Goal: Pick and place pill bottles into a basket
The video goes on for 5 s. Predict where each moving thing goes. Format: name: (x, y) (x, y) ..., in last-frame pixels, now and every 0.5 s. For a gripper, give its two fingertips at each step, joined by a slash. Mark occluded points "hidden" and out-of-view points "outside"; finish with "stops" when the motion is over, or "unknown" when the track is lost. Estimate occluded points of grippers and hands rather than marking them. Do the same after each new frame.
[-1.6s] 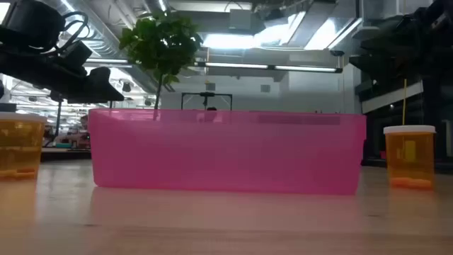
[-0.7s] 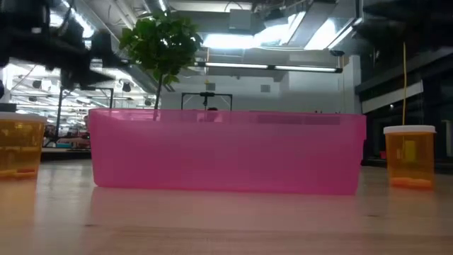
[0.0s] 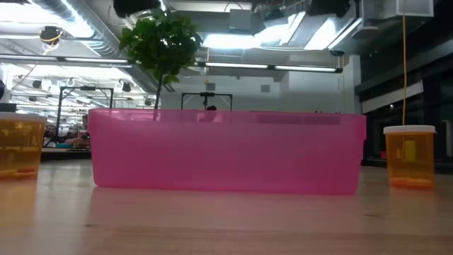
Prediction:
robot's left gripper: (162, 5)/outside (154, 31)/(140, 26) (169, 58)/(149, 67) (193, 41)/(187, 35) outside outside (154, 26)/outside (161, 83)/(141, 70) (156, 113)/(139, 106) (157, 120)/(145, 116) (163, 140)/(150, 137)
robot's right gripper: (310, 7)/(306, 17) (306, 4)/(306, 17) (310, 19)/(309, 28) (324, 26)/(319, 33) (324, 22)/(318, 29) (314, 17)/(310, 24) (308, 9)/(304, 17) (312, 0)/(307, 9) stops

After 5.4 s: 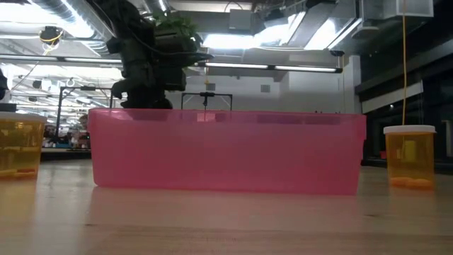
pink plastic basket: (226, 152) (226, 152) (226, 152) (226, 152) (226, 152) (226, 152) (226, 152) (226, 152) (224, 152) (219, 152) (214, 152)
orange pill bottle: hidden hidden hidden hidden hidden hidden (177, 79) (177, 101) (177, 115) hidden hidden
robot's left gripper: (164, 140)/(154, 138) (163, 141)/(153, 137) (154, 152)/(145, 149) (160, 144)/(151, 141) (159, 144)/(153, 141) (163, 132)/(157, 128) (183, 74)/(177, 68) (197, 101)/(185, 93) (176, 120)/(161, 112) (173, 142)/(158, 140) (180, 122)/(157, 121)

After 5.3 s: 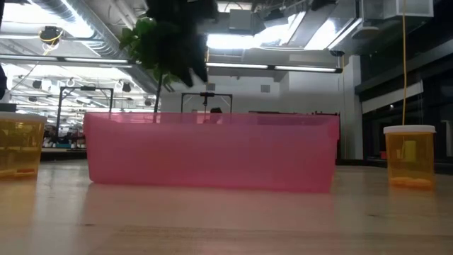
robot's left gripper: (206, 80)/(193, 86) (198, 10)/(200, 8) outside (184, 2)/outside (183, 5)/(187, 2) (183, 4)/(187, 2) (183, 5)/(186, 3) (182, 7)/(185, 6) (183, 11)/(185, 9) stops
robot's right gripper: (321, 4)/(314, 13) (325, 83)/(319, 91) (317, 94)/(315, 109) (320, 127)/(321, 136) (314, 124)/(316, 135) (311, 123)/(317, 135) (308, 124)/(318, 135) (317, 133)/(328, 142) (318, 150)/(327, 153) (315, 146)/(324, 149) (316, 146)/(324, 148)

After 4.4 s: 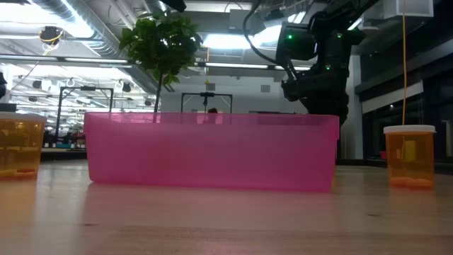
orange pill bottle: hidden hidden hidden (327, 141) (313, 120) (287, 104) (267, 93) (267, 101) hidden hidden hidden
robot's right gripper: (313, 145)/(323, 149) (316, 146)/(324, 148) (318, 146)/(323, 148) (326, 141)/(332, 144) (303, 88)/(308, 96) (276, 52)/(282, 66) (263, 79)/(268, 92) (265, 107)/(270, 115) (281, 129)/(285, 133) (277, 130)/(283, 133) (252, 44)/(262, 59)

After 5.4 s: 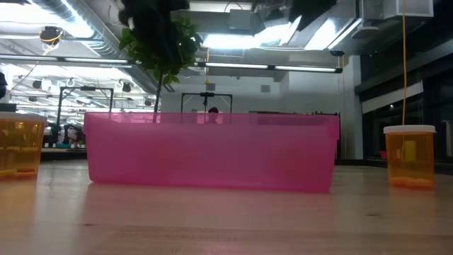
orange pill bottle: hidden hidden hidden hidden hidden hidden hidden (205, 79) (199, 96) hidden hidden
robot's left gripper: (181, 68)/(170, 65) (188, 111)/(179, 111) (187, 137)/(179, 138) (187, 144)/(181, 142) (186, 144)/(181, 141) (185, 144)/(181, 141) (208, 89)/(205, 84) (209, 63)/(200, 54) (196, 116)/(187, 110) (188, 132)/(175, 126) (184, 132)/(165, 124)
robot's right gripper: (290, 22)/(298, 31) (301, 23)/(304, 27) (304, 26)/(304, 27) (305, 31)/(306, 31) (304, 33)/(306, 32) (304, 33)/(306, 32) (303, 32)/(305, 32) (302, 32)/(305, 31) (302, 32)/(305, 31) (301, 31)/(304, 31) (298, 29)/(301, 31)

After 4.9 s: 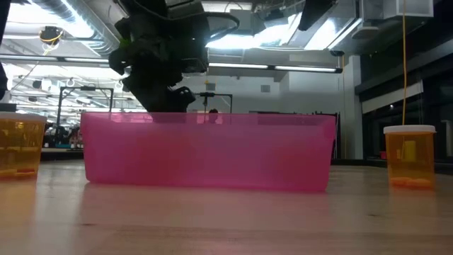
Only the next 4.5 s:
orange pill bottle: hidden hidden hidden hidden hidden hidden hidden hidden (259, 72) (248, 71)
robot's left gripper: (182, 135)/(164, 126) (216, 83)/(204, 79) (218, 47)/(209, 46) (217, 50)/(209, 50) (215, 53)/(209, 52) (215, 53)/(209, 52) (215, 53)/(208, 52) (215, 53)/(208, 52) (188, 62)/(181, 64) (159, 40)/(158, 40)
robot's right gripper: (300, 31)/(304, 31) (292, 43)/(293, 48) (302, 109)/(303, 118) (285, 118)/(288, 125) (287, 140)/(288, 145) (283, 144)/(285, 148) (283, 144)/(285, 148) (284, 135)/(285, 139) (265, 80)/(265, 89) (253, 51)/(252, 63)

